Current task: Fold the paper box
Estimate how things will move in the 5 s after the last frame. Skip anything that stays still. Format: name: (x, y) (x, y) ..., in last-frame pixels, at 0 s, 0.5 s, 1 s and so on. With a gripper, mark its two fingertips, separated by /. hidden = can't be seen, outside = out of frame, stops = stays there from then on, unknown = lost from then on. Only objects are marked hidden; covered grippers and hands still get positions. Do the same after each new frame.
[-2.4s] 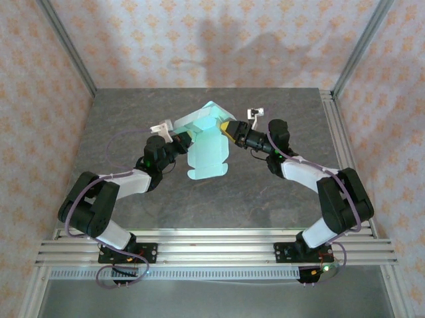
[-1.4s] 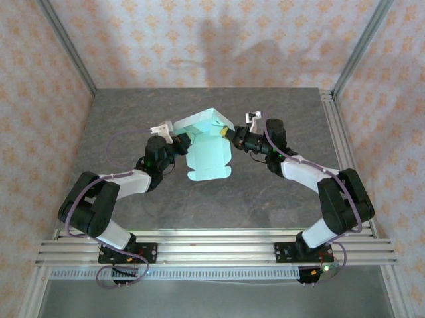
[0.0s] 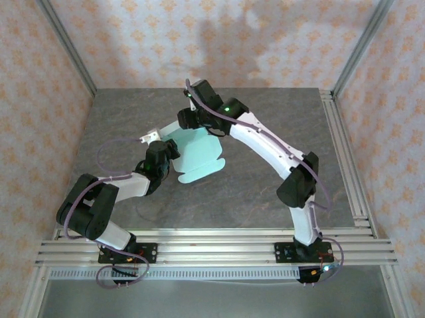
robot's left gripper: (171, 141)/(171, 141) (171, 141)/(171, 141) (171, 141)/(171, 141) (171, 142)/(171, 141) (170, 142)/(171, 142) (171, 143)/(172, 143) (181, 139)/(182, 139) (182, 137)/(183, 137) (182, 139)/(183, 139) stops
robot's right gripper: (183, 119)/(194, 116) (191, 120)/(198, 120) (190, 122)/(196, 121) (192, 122)/(193, 122) (189, 125)/(199, 123) (227, 104)/(239, 104) (228, 113)/(236, 111) (211, 126)/(218, 124) (207, 132)/(214, 129) stops

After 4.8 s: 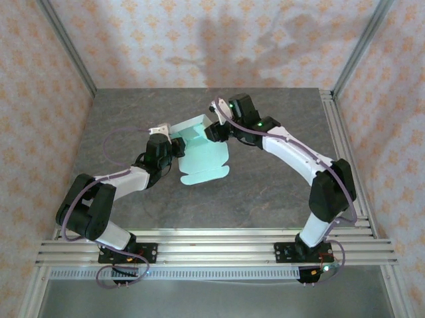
robot's right gripper: (206, 132)/(212, 128) (205, 129)/(210, 126) (205, 126)/(208, 124) (207, 122)/(207, 122) (207, 122)/(208, 121) (207, 120)/(207, 120) (206, 119)/(206, 118) (204, 118)/(205, 118) (195, 133)/(209, 120) (212, 140)/(223, 125) (216, 140)/(224, 126)

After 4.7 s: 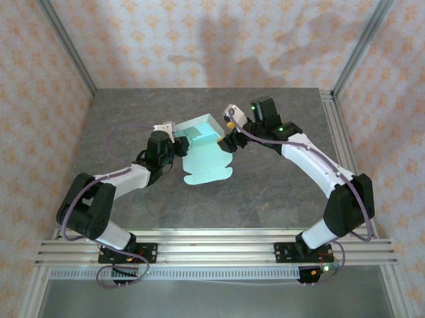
mint green paper box: (205, 148) (205, 148) (205, 148) (204, 147) (199, 144) (190, 138) (186, 134) (189, 136) (204, 144) (221, 153) (237, 162)
robot's left gripper: (186, 139)/(187, 139) (188, 138)/(189, 138) (189, 138)/(189, 138) (186, 141)/(186, 141) (177, 142)/(178, 142) (173, 151)/(174, 150) (173, 149)/(173, 149) (174, 153)/(175, 145) (166, 157)/(173, 136) (156, 134)/(177, 127) (179, 140)/(199, 144)
robot's right gripper: (218, 142)/(227, 127) (216, 137)/(221, 127) (215, 137)/(222, 127) (220, 135)/(235, 121) (231, 127)/(250, 124) (215, 140)/(232, 141) (199, 143)/(204, 143) (204, 143)/(204, 143) (217, 135)/(217, 135) (241, 143)/(241, 142) (242, 153)/(249, 145)

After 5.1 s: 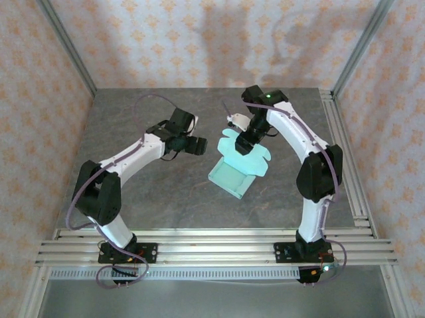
mint green paper box: (240, 163) (240, 163) (239, 163) (237, 161) (236, 155) (226, 151) (212, 148) stops
robot's left gripper: (182, 141)/(201, 146) (202, 152)/(214, 159) (209, 162)/(216, 166) (212, 160)/(217, 162) (213, 162)/(215, 163) (203, 162)/(204, 162) (195, 165)/(197, 164) stops
robot's right gripper: (241, 152)/(250, 142) (246, 137)/(266, 126) (255, 126)/(276, 121) (254, 125)/(275, 120) (254, 125)/(275, 120) (258, 123)/(279, 122) (239, 147)/(256, 148) (234, 158)/(238, 158) (229, 159)/(231, 159) stops

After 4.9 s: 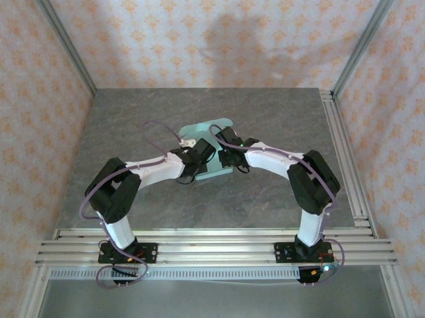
robot's left gripper: (193, 165)/(195, 165) (193, 165)/(195, 165) (193, 165)/(195, 165) (193, 165)/(195, 165) (193, 165)/(195, 165) (193, 165)/(195, 165) (192, 166)/(194, 165) (192, 166)/(194, 165) (185, 168)/(195, 165) (166, 174)/(181, 165) (157, 175)/(173, 165)

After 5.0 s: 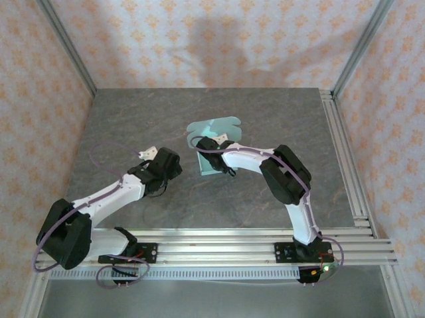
robot's left gripper: (157, 175)/(173, 165) (160, 171)/(178, 162) (162, 169)/(181, 161) (176, 130)/(200, 134) (179, 116)/(193, 125) (188, 129)/(193, 134) (190, 132)/(193, 135) (191, 133)/(192, 134) (191, 140)/(192, 140) (190, 137)/(192, 141) (190, 136)/(192, 140)
robot's right gripper: (236, 156)/(236, 156) (232, 157)/(243, 154) (231, 153)/(243, 151) (240, 136)/(256, 132) (238, 133)/(254, 126) (239, 134)/(254, 126) (239, 135)/(254, 127) (239, 135)/(255, 126) (241, 127)/(256, 118) stops

